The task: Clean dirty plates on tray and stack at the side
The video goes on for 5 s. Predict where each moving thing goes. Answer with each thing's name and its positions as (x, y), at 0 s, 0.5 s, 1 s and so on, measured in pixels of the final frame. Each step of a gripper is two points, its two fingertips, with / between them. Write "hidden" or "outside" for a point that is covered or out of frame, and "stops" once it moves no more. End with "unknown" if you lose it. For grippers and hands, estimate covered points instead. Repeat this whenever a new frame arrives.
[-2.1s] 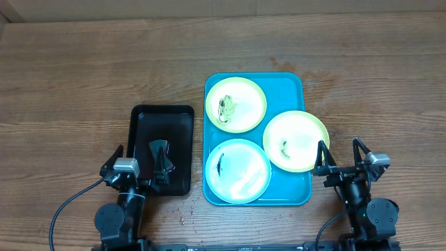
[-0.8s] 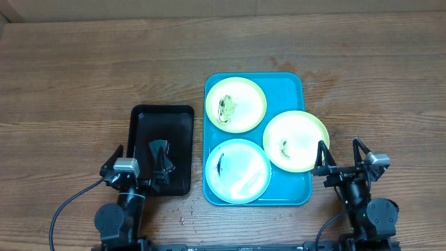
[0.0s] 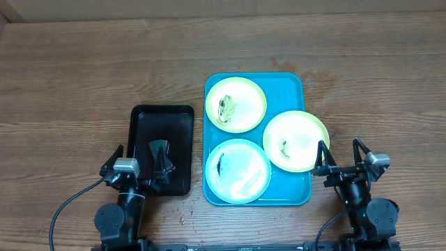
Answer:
light blue plate: (238, 171) (238, 171) (238, 171) (238, 171) (238, 171) (238, 171) (238, 171) (238, 171) (238, 171) (239, 166) (242, 160)
yellow-green plate: (296, 141) (296, 141) (296, 141) (296, 141) (296, 141) (296, 141) (296, 141) (296, 141) (296, 139) (298, 135) (300, 130)
dark green sponge: (162, 156) (162, 156) (162, 156) (162, 156) (162, 156) (162, 158) (163, 152) (163, 152) (165, 153) (175, 143) (189, 128)
robot's left gripper: (122, 147)/(159, 148) (133, 142)/(169, 150) (127, 132)/(165, 139) (137, 138)/(169, 131) (140, 157)/(163, 151) (160, 158)/(160, 158) (158, 144)/(158, 144) (164, 157)/(165, 157) (163, 140)/(163, 140) (161, 154)/(161, 154) (183, 122)/(183, 122)
robot's right gripper: (321, 142)/(354, 140) (315, 144)/(347, 137) (320, 135)/(355, 129) (296, 106)/(326, 109) (270, 155)/(296, 157) (271, 155)/(296, 158) (272, 155)/(296, 158) (268, 169)/(289, 171) (267, 173)/(277, 174) (272, 162)/(277, 163) (273, 159)/(274, 159)

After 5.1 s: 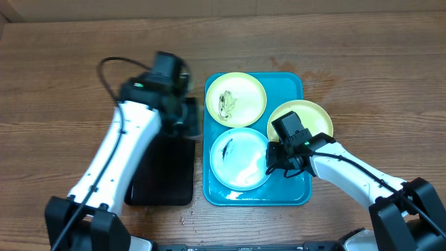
dark green sponge: (191, 125) (236, 145) (242, 152) (248, 152) (246, 150) (230, 146) (233, 144) (248, 156) (232, 163) (208, 161) (187, 161)
robot's left gripper: (195, 121)/(195, 121) (244, 143)/(244, 143) (214, 149)/(214, 149) (241, 140)/(241, 140) (245, 159)/(245, 159) (210, 151)/(210, 151) (237, 136)/(237, 136) (256, 156)/(256, 156) (229, 169)/(230, 169) (205, 141)/(205, 141) (164, 137)/(164, 137)

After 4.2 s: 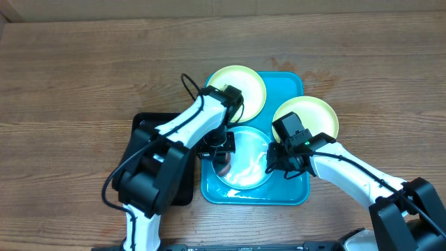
light blue plate: (243, 158) (245, 159) (247, 160) (221, 147) (178, 130) (168, 138) (169, 136) (171, 131) (234, 123) (313, 114) (392, 105)
dark green sponge: (221, 161) (200, 161) (178, 161) (170, 160) (171, 160) hidden hidden hidden hidden hidden (171, 160)
robot's left gripper: (214, 160)/(214, 160) (192, 133)/(192, 133) (163, 156)/(170, 154) (137, 140)/(169, 128) (95, 126)/(133, 104) (95, 130)/(134, 109) stops
robot's right gripper: (275, 161)/(275, 161) (276, 161)/(276, 161) (276, 162)/(277, 162) (275, 140)/(276, 140) (218, 119)/(218, 119) (203, 132)/(203, 132) (205, 132)/(205, 132) (206, 131)/(206, 131) (202, 128)/(202, 128) (257, 98)/(257, 98) (425, 116)/(425, 117)

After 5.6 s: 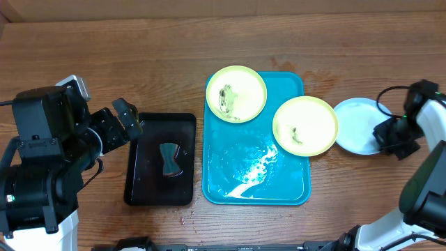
yellow-green plate: (306, 126) (305, 126) (305, 123) (293, 128) (260, 154) (251, 164) stops
robot's left gripper: (95, 130)/(134, 110) (95, 130)/(134, 110) (95, 130)/(134, 110) (95, 130)/(134, 110) (106, 132)/(144, 113) (137, 145)/(165, 137) (165, 161)/(170, 160) (169, 158)/(172, 157) (173, 171)/(176, 170) (160, 157)/(180, 151) (165, 153)/(165, 153)
robot's right gripper: (380, 151)/(381, 153) (354, 123)/(371, 136) (332, 133)/(335, 134) (340, 133)/(340, 133) (288, 162)/(289, 162) (283, 142)/(292, 142) (288, 141)/(297, 141) stops

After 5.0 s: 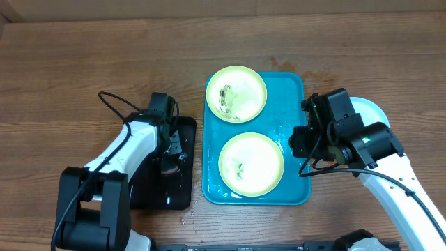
yellow-green plate: (251, 164) (251, 164) (251, 164) (251, 164) (251, 161) (251, 157) (252, 153) stops
dark green sponge: (169, 160) (169, 158) (171, 165) (166, 119) (189, 121) (209, 133) (229, 145) (242, 144) stops
robot's left gripper: (165, 153)/(165, 153) (156, 145)/(171, 142) (165, 161)/(165, 161) (162, 111)/(162, 111) (204, 108)/(204, 108) (253, 144)/(254, 144) (225, 138)/(225, 138) (251, 138)/(251, 138) (243, 143)/(258, 144) (241, 134)/(250, 136) (240, 144)/(255, 147)
robot's right gripper: (290, 143)/(297, 144) (295, 145)/(302, 145) (300, 147)/(313, 150) (280, 149)/(294, 150) (282, 158)/(282, 158) stops

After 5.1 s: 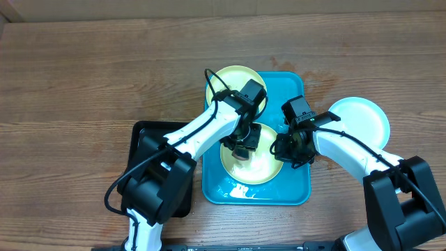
yellow-green plate: (252, 153) (253, 153) (254, 153) (253, 152) (252, 150) (257, 150) (257, 150) (256, 150) (255, 149) (256, 148) (261, 144)
dark green sponge: (242, 147) (245, 148) (247, 155) (240, 154) (233, 137) (264, 145) (252, 153) (221, 151) (187, 154) (167, 166) (167, 167)
robot's left gripper: (239, 145)/(252, 147) (249, 145)/(249, 144) (252, 154)/(252, 154) (229, 157)/(229, 157) (234, 133)/(235, 133) (270, 143)/(270, 143) (262, 165)/(262, 165) (227, 145)/(228, 145) (184, 126)/(184, 126) (161, 164)/(167, 163) (138, 135)/(169, 124)
robot's right gripper: (284, 158)/(284, 158) (285, 158)/(285, 158) (285, 158)/(286, 158) (285, 159)/(286, 159) (285, 158)/(285, 158) (288, 158)/(289, 158) (288, 158)/(288, 158) (287, 157)/(287, 157) (287, 157)/(287, 157) (287, 157)/(287, 157) (283, 131)/(283, 131)

